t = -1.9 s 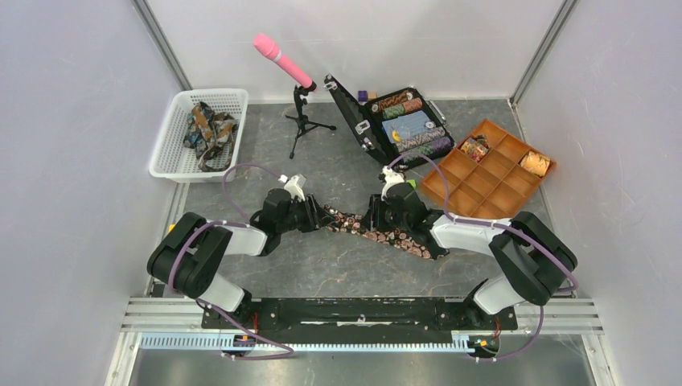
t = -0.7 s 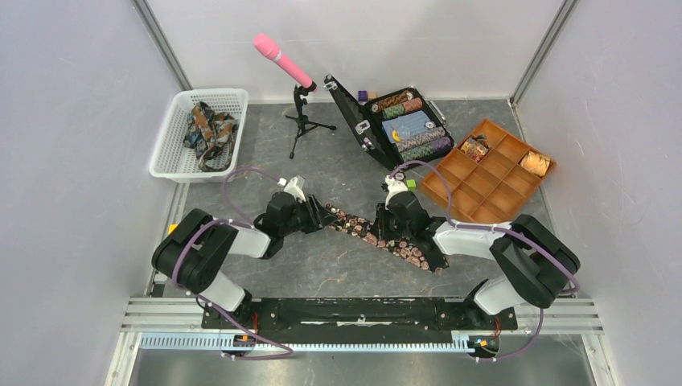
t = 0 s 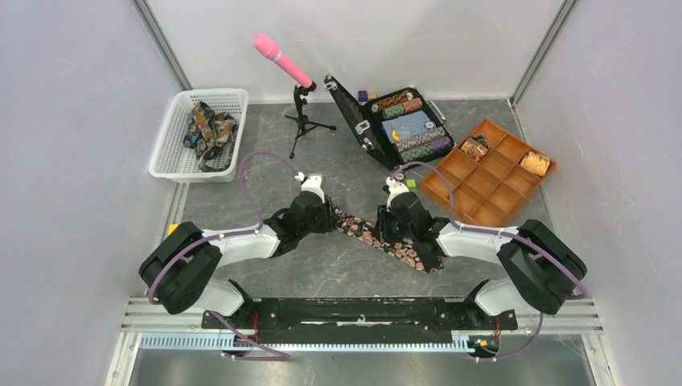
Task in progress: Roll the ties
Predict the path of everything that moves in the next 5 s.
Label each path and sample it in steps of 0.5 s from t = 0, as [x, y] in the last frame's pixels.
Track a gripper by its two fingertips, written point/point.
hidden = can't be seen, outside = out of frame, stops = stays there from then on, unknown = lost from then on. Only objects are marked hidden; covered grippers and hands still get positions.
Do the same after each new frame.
robot's left gripper: [328, 216]/[336, 217] [328, 214]/[335, 215] [335, 213]/[342, 216] [338, 218]/[348, 223] [340, 218]/[354, 225] [342, 218]/[358, 227] [344, 215]/[361, 225] [346, 214]/[364, 225] [351, 218]/[368, 229] [357, 222]/[374, 233] [359, 221]/[376, 231]
robot's right gripper: [372, 233]/[377, 232] [370, 225]/[376, 224] [381, 220]/[387, 218] [396, 209]/[403, 208] [400, 214]/[410, 212] stops

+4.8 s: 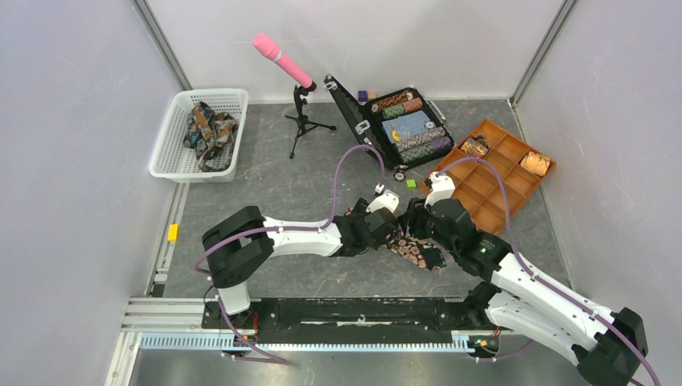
dark floral tie: [400, 242] [400, 242] [398, 241] [396, 240] [396, 240] [397, 240] [398, 240] [399, 241] [396, 240] [392, 238] [387, 234]
robot's left gripper: [358, 221]/[375, 232] [357, 220]/[375, 230] [355, 213]/[374, 224] [319, 206]/[337, 207] [324, 208]/[341, 208] [330, 216]/[346, 216] [339, 215]/[354, 215] [347, 216]/[360, 217] [353, 217]/[360, 218] [349, 217]/[355, 218] [338, 214]/[346, 215]
robot's right gripper: [399, 218]/[413, 216] [399, 218]/[413, 215] [401, 213]/[416, 211] [376, 221]/[383, 220] [359, 222]/[361, 222] [360, 224]/[361, 224] [363, 226]/[364, 226] [363, 226]/[365, 226] [364, 226]/[365, 226] [367, 224]/[369, 223] [388, 231]/[391, 230]

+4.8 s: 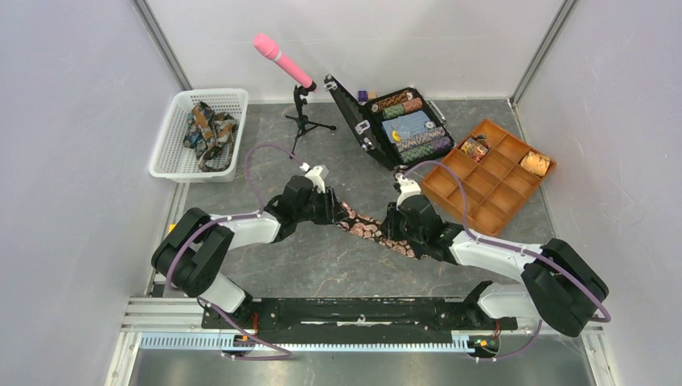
robot's left gripper: [341, 214]/[348, 214] [335, 213]/[344, 214] [337, 211]/[346, 213] [336, 209]/[346, 212] [340, 209]/[349, 214] [344, 214]/[355, 223] [344, 213]/[357, 224] [344, 211]/[357, 223] [346, 212]/[358, 223] [350, 216]/[363, 227] [357, 218]/[370, 229]
robot's right gripper: [381, 226]/[384, 226] [393, 234]/[396, 233] [391, 235]/[394, 234] [390, 228]/[395, 227] [407, 216]/[412, 215] [418, 214]/[424, 214] [418, 214]/[424, 214] [417, 216]/[424, 216] stops

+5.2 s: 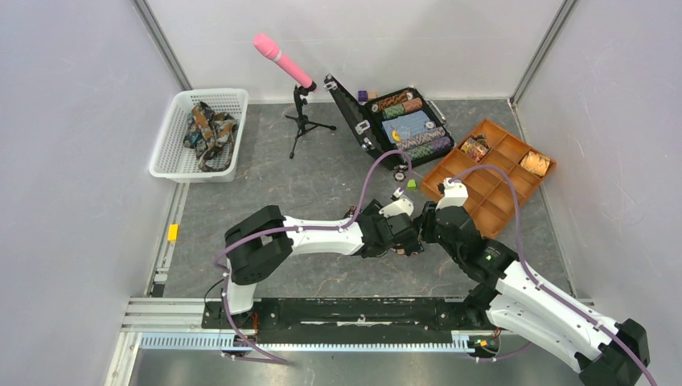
robot's left gripper: [360, 220]/[374, 231] [363, 223]/[377, 234] [363, 222]/[378, 233] [364, 217]/[380, 227] [337, 202]/[355, 207] [330, 209]/[345, 208] [341, 213]/[354, 213] [340, 212]/[353, 212] [340, 216]/[353, 215] [343, 220]/[355, 219] [346, 220]/[360, 220]
robot's right gripper: [414, 220]/[423, 220] [415, 221]/[423, 220] [414, 221]/[423, 221] [414, 221]/[423, 221] [409, 221]/[417, 220] [383, 226]/[386, 226] [369, 228]/[371, 228] stops

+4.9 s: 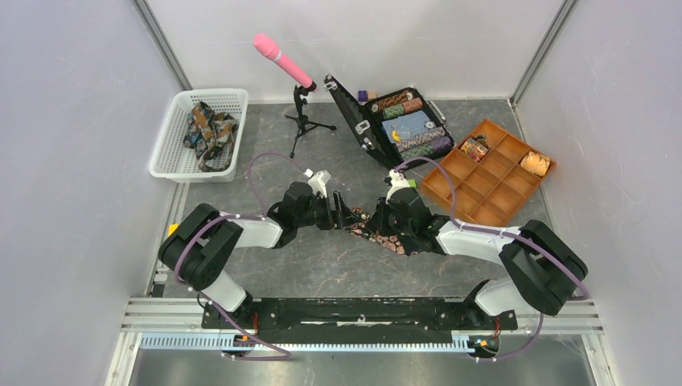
dark floral tie: [384, 234] [384, 234] [384, 233] [382, 232] [377, 230] [369, 227] [365, 226] [365, 226] [365, 226] [365, 224] [363, 220]
robot's left gripper: [346, 220]/[360, 220] [351, 221]/[363, 221] [354, 221]/[363, 221] [354, 222]/[361, 222] [348, 220]/[356, 219] [338, 217]/[348, 217] [333, 216]/[343, 216] [333, 214]/[344, 215] [335, 210]/[346, 213] [338, 207]/[350, 211] [340, 205]/[349, 211]
robot's right gripper: [367, 225]/[368, 225] [367, 225]/[368, 225] [368, 225]/[369, 225] [367, 225]/[369, 225] [385, 225]/[388, 224] [395, 232]/[398, 232] [392, 240]/[394, 239] [390, 241]/[393, 240] [393, 236]/[395, 236] [396, 235]/[398, 235] [406, 221]/[409, 220]

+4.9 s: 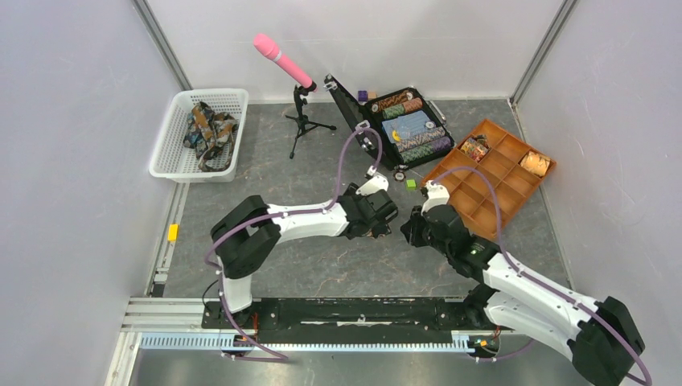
robot's left gripper: [339, 205]/[349, 211] [343, 205]/[351, 211] [343, 206]/[351, 215] [343, 206]/[353, 216] [344, 206]/[354, 216] [347, 204]/[357, 214] [349, 207]/[360, 217] [352, 210]/[363, 220] [360, 213]/[373, 224] stops
robot's right gripper: [402, 227]/[405, 227] [426, 205]/[429, 205] [430, 207]/[433, 207] stops

